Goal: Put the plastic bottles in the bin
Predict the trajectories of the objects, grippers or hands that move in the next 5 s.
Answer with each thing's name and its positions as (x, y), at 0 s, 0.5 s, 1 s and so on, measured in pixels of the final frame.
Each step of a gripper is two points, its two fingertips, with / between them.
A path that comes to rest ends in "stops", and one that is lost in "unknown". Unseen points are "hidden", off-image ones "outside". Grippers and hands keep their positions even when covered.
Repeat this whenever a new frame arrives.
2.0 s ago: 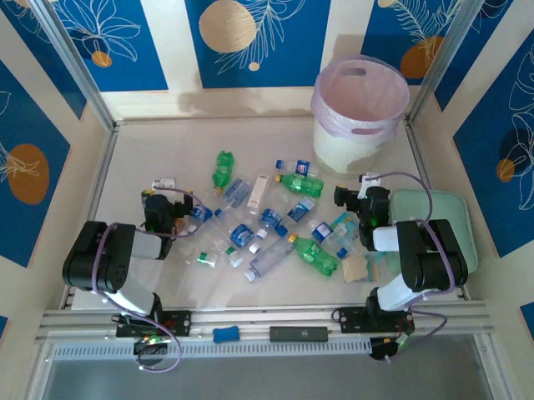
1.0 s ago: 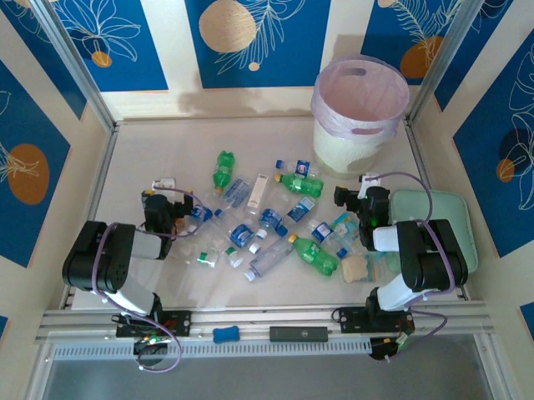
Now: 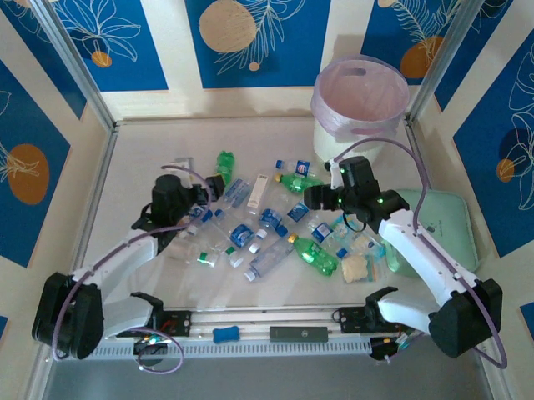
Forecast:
green bottle with yellow cap: (315, 255) (315, 255) (315, 255) (310, 260) (310, 241) (316, 190) (327, 142) (342, 98) (346, 82) (335, 109) hidden
tall clear bottle with white cap: (271, 258) (271, 258) (271, 258) (273, 259) (276, 262) (278, 262) stops
robot's left gripper: (191, 177)/(218, 176) (206, 180)/(231, 176) (201, 179)/(226, 174) (198, 182)/(223, 176) (196, 183)/(221, 177) (195, 185)/(221, 180) (194, 186)/(220, 182) (196, 194)/(221, 191) (192, 197)/(219, 195) (191, 200)/(218, 198) (190, 202)/(217, 201)
robot's right gripper: (309, 195)/(331, 192) (300, 246)/(323, 240) (302, 257)/(324, 248) (298, 262)/(319, 252) (298, 255)/(314, 248) (302, 197)/(319, 198) (335, 108)/(351, 112) (350, 57)/(367, 63) (339, 73)/(356, 77) (335, 58)/(364, 64) (318, 77)/(349, 78)

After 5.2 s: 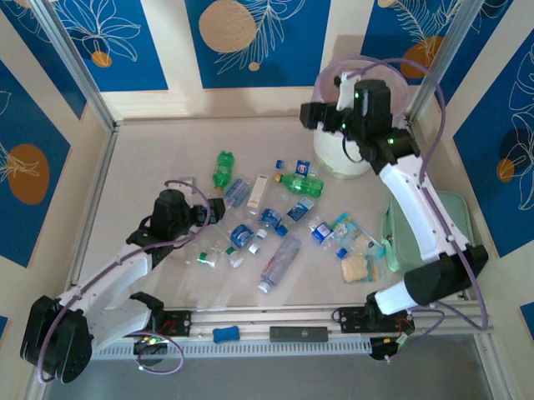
clear bottle with blue cap and dark blue label: (325, 236) (325, 236) (325, 235) (325, 234) (321, 235) (316, 235) (319, 202) (321, 169) (331, 121) (344, 77) (344, 80)
robot's left gripper: (192, 202)/(219, 201) (208, 196)/(233, 195) (213, 196)/(237, 193) (218, 198)/(241, 195) (218, 198)/(241, 195) (218, 197)/(241, 194) (218, 193)/(241, 190) (217, 191)/(240, 188) (211, 195)/(235, 193) (208, 200)/(233, 199) (203, 202)/(229, 202)
robot's right gripper: (307, 107)/(338, 106) (301, 188)/(329, 186) (309, 226)/(337, 223) (312, 228)/(337, 224) (308, 231)/(330, 227) (308, 234)/(325, 230) (309, 223)/(323, 220) (315, 181)/(328, 181) (328, 105)/(339, 108) (345, 56)/(357, 59) (340, 76)/(352, 80)

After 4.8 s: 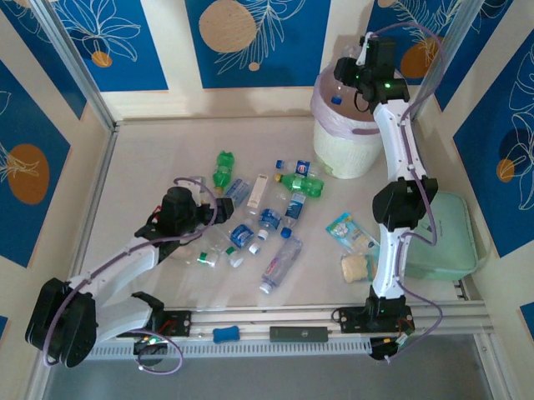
clear bottle with blue cap and dark blue label: (345, 74) (344, 90) hidden hidden hidden hidden hidden hidden hidden hidden hidden
tall clear bottle with white cap: (282, 263) (282, 263) (282, 263) (282, 263) (282, 263) (282, 263) (281, 254) (280, 232) (278, 210) (278, 198) (280, 199)
robot's left gripper: (204, 202)/(230, 202) (203, 203)/(228, 203) (203, 203)/(228, 202) (210, 201)/(235, 200) (240, 211)/(263, 217) (257, 258)/(278, 272) (263, 263)/(280, 277) (269, 261)/(280, 270) (269, 216)/(280, 221) (271, 204)/(282, 209) (266, 203)/(287, 213)
robot's right gripper: (341, 67)/(353, 70) (336, 75)/(359, 82) (335, 72)/(365, 80) (324, 120)/(353, 125) (314, 182)/(339, 192) (325, 185)/(347, 200) (327, 186)/(349, 202) (323, 187)/(345, 202) (297, 170)/(316, 178) (277, 175)/(290, 178) (276, 176)/(284, 177)

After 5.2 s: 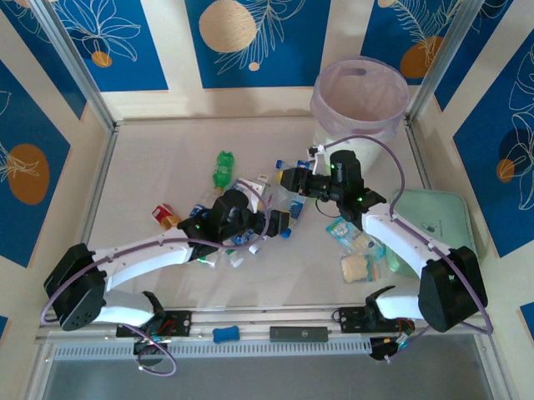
tall clear bottle with white cap: (280, 199) (305, 153) hidden hidden hidden hidden hidden hidden hidden hidden hidden
robot's left gripper: (262, 202)/(286, 212) (217, 199)/(246, 199) (200, 205)/(229, 202) (197, 207)/(225, 204) (194, 209)/(222, 206) (193, 210)/(221, 207) (192, 211)/(221, 208) (191, 213)/(220, 209) (194, 208)/(223, 204) (192, 211)/(220, 206) (189, 213)/(217, 208)
robot's right gripper: (279, 176)/(287, 178) (305, 133)/(315, 133) (350, 58)/(363, 59) (349, 52)/(363, 53) (340, 89)/(352, 90) (336, 82)/(361, 86) (329, 72)/(359, 75) (297, 129)/(328, 125) (299, 190)/(324, 196) (294, 204)/(315, 214) (289, 206)/(308, 216)

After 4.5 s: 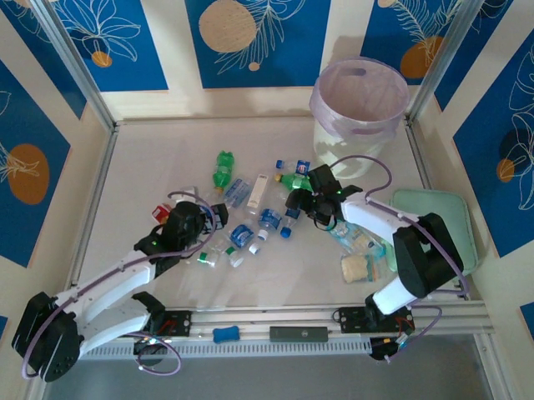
clear bottle with blue cap and light blue label: (294, 212) (295, 212) (296, 212) (297, 212) (329, 148) (361, 83) (366, 71) (353, 92) hidden hidden hidden
robot's right gripper: (293, 204)/(315, 214) (289, 206)/(308, 216) (293, 209)/(307, 217) (290, 206)/(304, 211) (284, 150)/(300, 148) (351, 79)/(367, 83) (360, 66)/(376, 70) (344, 98)/(359, 100) (342, 108)/(357, 111) (338, 95)/(366, 101) (325, 85)/(355, 89)

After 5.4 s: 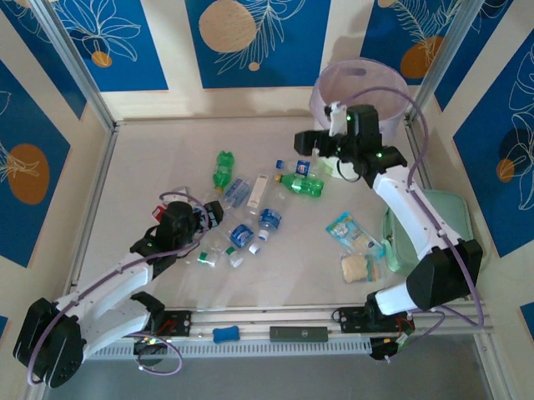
green bottle with yellow cap: (300, 184) (300, 184) (301, 186) (301, 188) (300, 198) (299, 198) (300, 180) (299, 153) (312, 118) (353, 72) (363, 67)
clear bottle with white cap and blue label: (271, 216) (271, 216) (272, 216) (272, 216) (283, 233) (288, 245) (290, 251) (292, 254) (294, 258) stops
robot's left gripper: (189, 212)/(215, 204) (190, 212)/(215, 203) (180, 216)/(204, 204) (174, 219)/(198, 206) (183, 219)/(207, 207) (192, 219)/(215, 207) (193, 218)/(216, 206) (192, 217)/(215, 205) (191, 216)/(214, 205) (192, 217)/(216, 207) (195, 216)/(219, 207)
robot's right gripper: (299, 139)/(326, 136) (289, 180)/(312, 174) (276, 177)/(298, 165) (281, 188)/(300, 175) (294, 208)/(314, 197) (295, 205)/(312, 197) (293, 203)/(306, 197) (284, 179)/(297, 174) (302, 126)/(316, 122) (347, 81)/(364, 80) (357, 77)/(373, 79)

